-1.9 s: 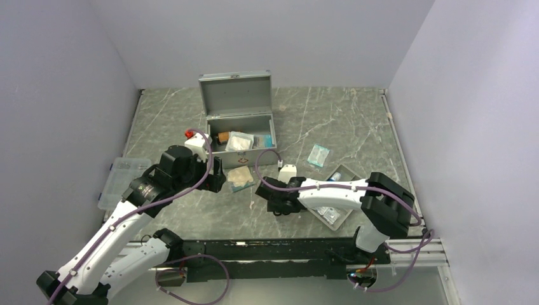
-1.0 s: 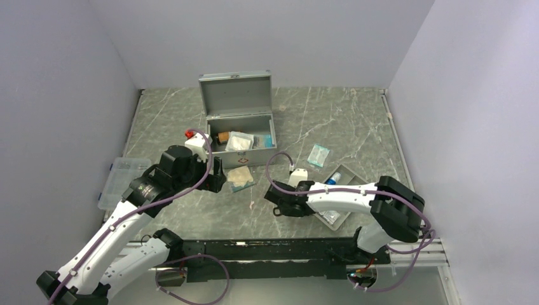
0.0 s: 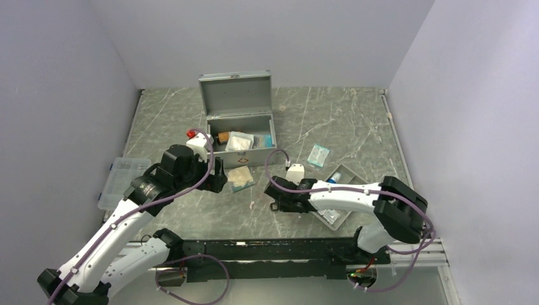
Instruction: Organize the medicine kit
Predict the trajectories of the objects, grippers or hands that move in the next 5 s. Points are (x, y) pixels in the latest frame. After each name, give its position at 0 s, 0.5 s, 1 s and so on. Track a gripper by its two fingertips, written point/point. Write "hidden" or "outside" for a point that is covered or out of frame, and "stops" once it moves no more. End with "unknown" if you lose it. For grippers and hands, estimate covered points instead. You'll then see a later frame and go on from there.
black-handled scissors: (276, 204) (276, 209) (272, 210) stops
robot's left gripper: (203, 172)/(227, 179) (222, 176)/(243, 181) (238, 184)/(256, 188) (228, 183)/(248, 187) (224, 188)/(244, 192) (228, 193)/(247, 197) (230, 204)/(248, 205) (236, 213)/(253, 213) (246, 218)/(261, 216) (254, 221)/(268, 219) (259, 221)/(271, 218)
robot's right gripper: (287, 204)/(287, 204) (288, 200)/(288, 200) (279, 201)/(289, 201) (272, 214)/(283, 214) (273, 216)/(277, 216) stops

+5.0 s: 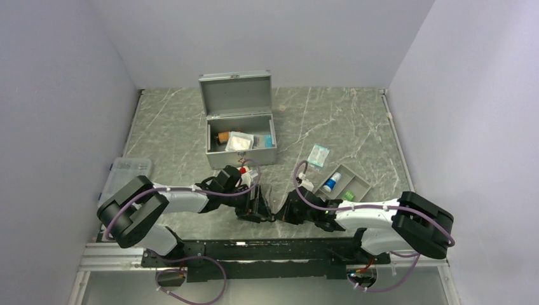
black-handled scissors: (269, 210) (269, 210) (272, 209) (274, 196) (269, 181) (264, 192) (263, 215) (264, 222) (262, 226) (262, 225) (259, 204)
robot's left gripper: (259, 221)/(271, 218) (262, 221)/(269, 219) (268, 217)/(269, 217) (269, 206)/(270, 206) (265, 183)/(265, 183) (251, 205)/(252, 205) (249, 227)/(249, 228) (248, 232)/(248, 233) (248, 234)/(248, 235) (249, 223)/(251, 235) (233, 181)/(247, 200)
robot's right gripper: (276, 216)/(276, 216) (276, 216)/(276, 216) (277, 216)/(277, 216) (283, 211)/(292, 213) (289, 194)/(301, 194) (284, 182)/(296, 175) (283, 199)/(290, 186) (280, 213)/(281, 206) (280, 212)/(280, 212) (279, 211)/(279, 211) (276, 195)/(276, 195)

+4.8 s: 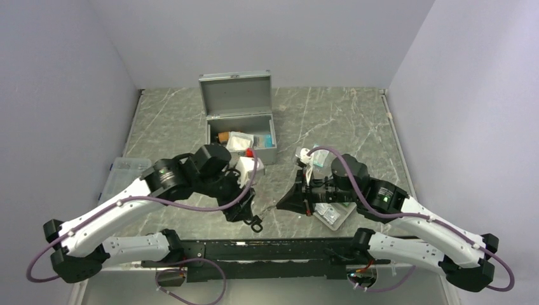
black-handled scissors: (259, 218) (257, 174) (242, 151) (233, 136) hidden (217, 147) stops
white gauze packet: (240, 142) (240, 142) (241, 143) (246, 144) (257, 144) stops
robot's left gripper: (245, 200)/(253, 217) (208, 167)/(232, 184) (199, 170)/(224, 184) (197, 174)/(221, 188) (197, 174)/(221, 189) (200, 174)/(224, 186) (213, 178)/(239, 184) (227, 182)/(247, 183) (234, 184)/(249, 184) (237, 183)/(244, 183) (241, 184)/(241, 184)
robot's right gripper: (277, 205)/(277, 204) (274, 164)/(274, 164) (256, 134)/(256, 134) (242, 137)/(242, 137) (242, 139)/(252, 141) (247, 120)/(263, 121) (271, 121)/(291, 121) (292, 141)/(312, 141) (296, 149)/(316, 148) stops

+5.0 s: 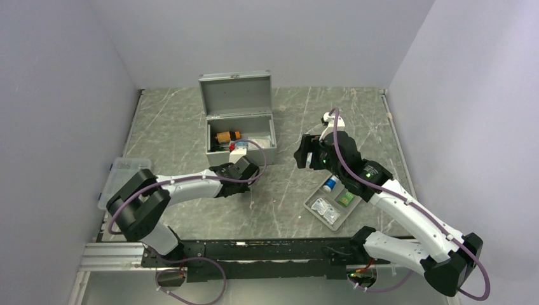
beige glove packet: hidden hidden (263, 150) (260, 137) stops
teal and white packet: (318, 155) (318, 155) (318, 155) (318, 155) (318, 155) (318, 155) (318, 155) (318, 155) (318, 154) (313, 145) (295, 124)
robot's left gripper: (240, 185)/(241, 185) (252, 186)/(253, 186) (256, 152)/(256, 152) (247, 138)/(247, 138) (250, 140)/(255, 141) (245, 135)/(261, 140) (230, 140)/(256, 148) (215, 155)/(240, 163) (210, 163)/(235, 173) (205, 163)/(230, 173) (199, 168)/(224, 178)
robot's right gripper: (296, 153)/(316, 152) (297, 153)/(317, 151) (299, 153)/(319, 151) (301, 155)/(322, 153) (302, 156)/(323, 155) (310, 154)/(329, 157) (315, 160)/(327, 163) (316, 155)/(324, 157) (319, 155)/(319, 155) (320, 148)/(320, 148) (298, 128)/(298, 128)

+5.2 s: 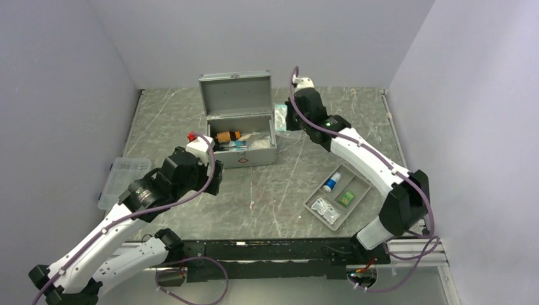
teal and white packet: (282, 118) (252, 120) (248, 133) (250, 138) stops
grey divided tray with supplies: (338, 197) (338, 197) (338, 197) (338, 197) (338, 197) (338, 197) (338, 197) (338, 197) (338, 197) (339, 195) (338, 173)
robot's right gripper: (286, 119)/(286, 119) (256, 120)/(256, 120) (252, 133)/(252, 133) (247, 137)/(257, 135) (256, 114)/(273, 112) (304, 154)/(323, 156) (326, 187)/(343, 194) (336, 196)/(345, 203) (334, 193)/(341, 198) (337, 197)/(337, 197) (338, 173)/(338, 173)

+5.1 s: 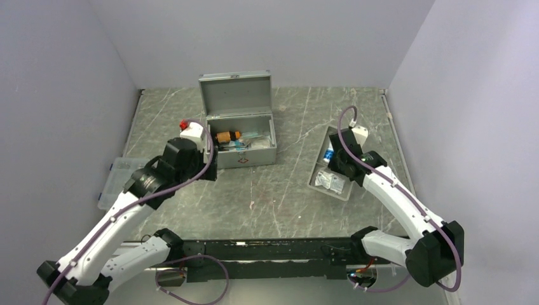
black-handled scissors: (217, 147) (217, 147) (217, 147) (217, 147) (216, 147) (228, 151) (239, 157) (244, 163) (247, 168) stops
beige glove packet: (258, 140) (258, 140) (258, 140) (257, 140) (256, 141) (270, 154) (277, 175) hidden hidden hidden hidden
teal and white packet: (250, 138) (250, 138) (250, 138) (250, 138) (249, 138) (265, 148) (273, 165) hidden hidden hidden hidden
grey divided tray with supplies: (337, 163) (328, 158) (323, 162) (321, 166) (320, 168) (318, 168) (310, 180) (307, 186) (307, 185) (298, 176) (283, 170)
grey metal first aid case: (239, 121) (239, 121) (239, 121) (239, 121) (238, 121) (255, 129) (275, 146) (283, 157) (287, 163) stops
brown medicine bottle: (227, 136) (227, 136) (227, 136) (227, 136) (227, 136) (242, 142) (258, 154) (265, 161) (269, 165) hidden hidden
white gauze packet: (259, 143) (259, 143) (259, 143) (259, 143) (258, 143) (271, 156) (279, 178) hidden hidden hidden hidden
robot's left gripper: (188, 161)/(216, 165) (188, 146)/(211, 144) (196, 138)/(211, 137) (205, 139)/(210, 139) (207, 139)/(208, 139) (222, 142)/(222, 142) (238, 148)/(238, 148) (249, 157)/(250, 157) (245, 149)/(253, 157) (208, 122)/(234, 132) (189, 138)/(217, 145)
robot's right gripper: (336, 164)/(336, 164) (327, 159)/(327, 159) (321, 164)/(321, 164) (318, 169)/(318, 169) (317, 169)/(317, 169) (316, 170)/(316, 170) (308, 182)/(308, 182) (307, 189)/(307, 189) (308, 187)/(309, 187) (299, 176)/(299, 176) (280, 167)/(280, 167)

